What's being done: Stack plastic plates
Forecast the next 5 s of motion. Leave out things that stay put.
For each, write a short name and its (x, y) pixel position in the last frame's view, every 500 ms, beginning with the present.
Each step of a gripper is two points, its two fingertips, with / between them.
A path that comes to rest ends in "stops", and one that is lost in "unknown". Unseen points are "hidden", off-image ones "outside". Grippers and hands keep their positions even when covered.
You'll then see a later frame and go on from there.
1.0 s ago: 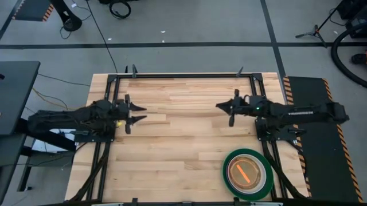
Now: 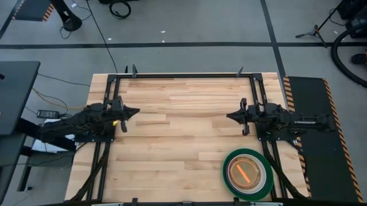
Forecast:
robot's left gripper: (140, 110)/(140, 110) (143, 113)/(143, 113) (143, 114)/(143, 115) (142, 118)/(142, 119) (142, 121)/(142, 122) stops

